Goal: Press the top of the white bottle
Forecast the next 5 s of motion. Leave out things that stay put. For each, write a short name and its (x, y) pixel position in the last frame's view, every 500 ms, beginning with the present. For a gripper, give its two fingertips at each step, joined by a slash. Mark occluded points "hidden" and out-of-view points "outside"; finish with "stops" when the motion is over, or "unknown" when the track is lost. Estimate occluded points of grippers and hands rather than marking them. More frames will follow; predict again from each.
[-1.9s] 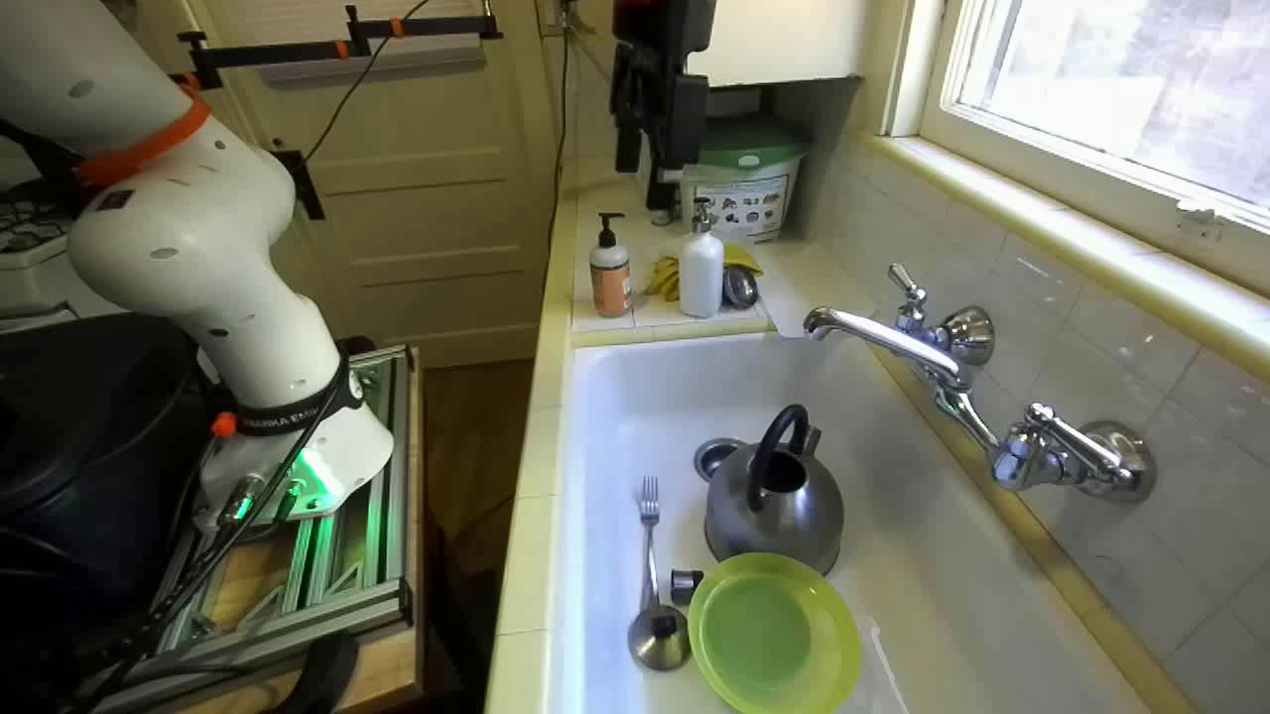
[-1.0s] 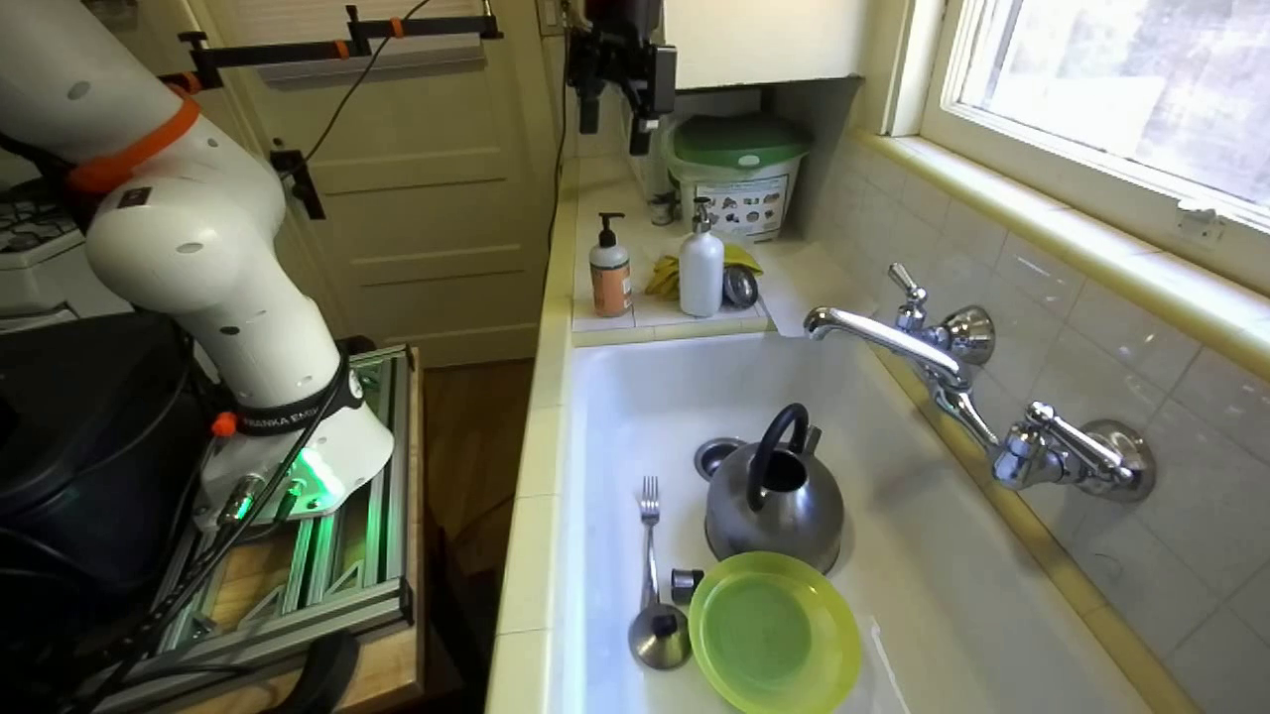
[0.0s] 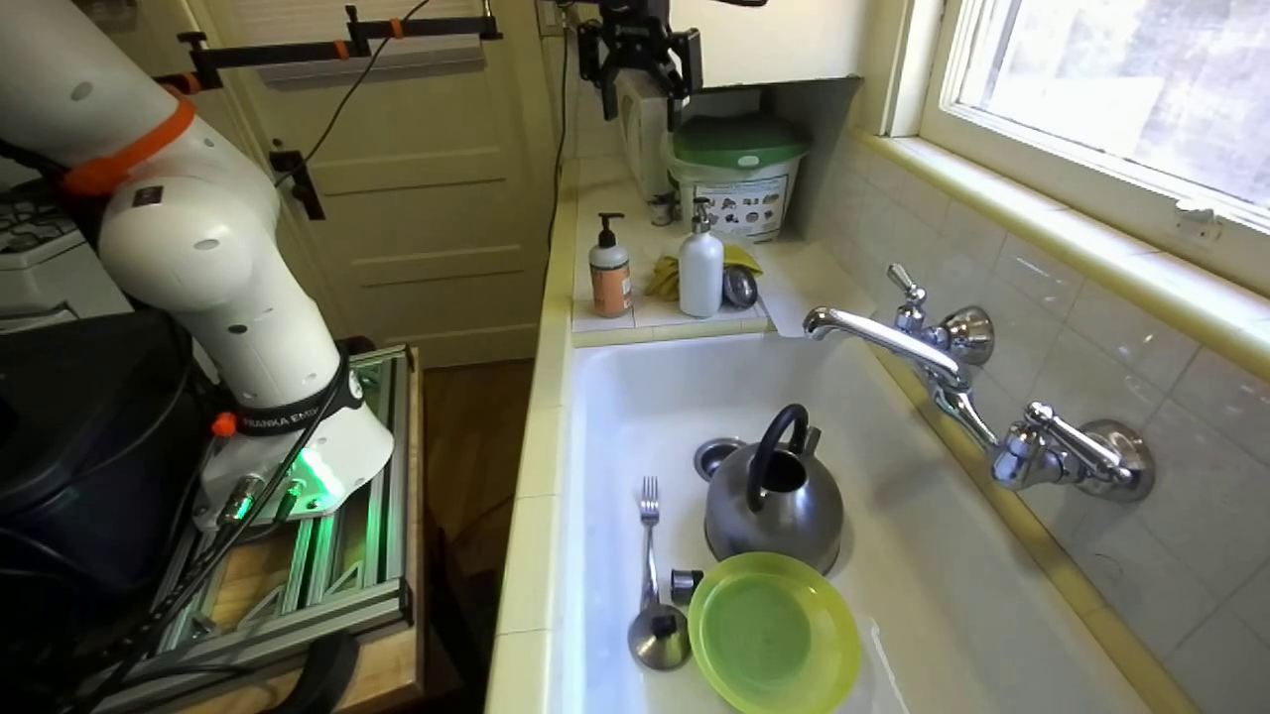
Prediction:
gripper: (674, 130)/(615, 120) (666, 137)/(632, 138) (656, 154)/(643, 154) (651, 154)/(650, 154) (652, 154)/(652, 154) (661, 159)/(661, 159) (667, 174)/(667, 174) (681, 183)/(681, 183) (693, 184)/(692, 184) (706, 189)/(705, 189) (711, 194)/(710, 194)

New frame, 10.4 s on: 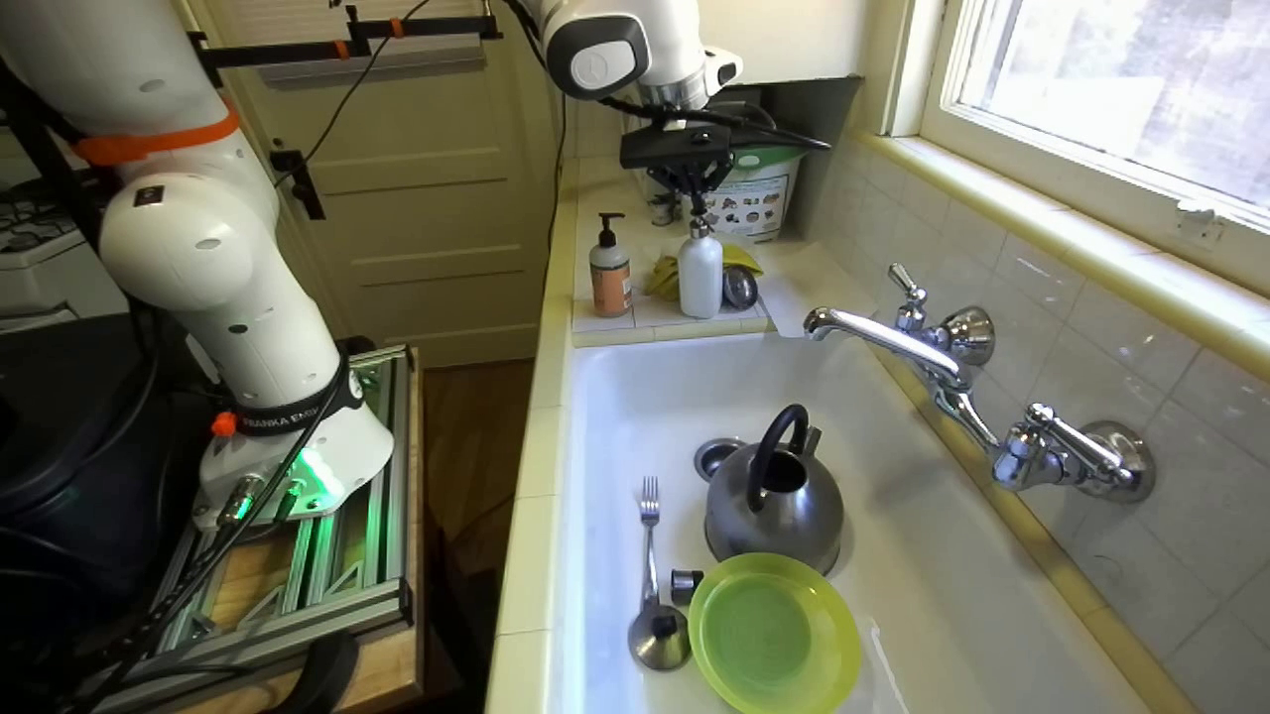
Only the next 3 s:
gripper: (700, 210)/(700, 210) (697, 203)/(697, 203) (699, 198)/(698, 198) (703, 195)/(702, 195) (709, 193)/(696, 192) (728, 153)/(683, 151) (672, 144)/(612, 128)

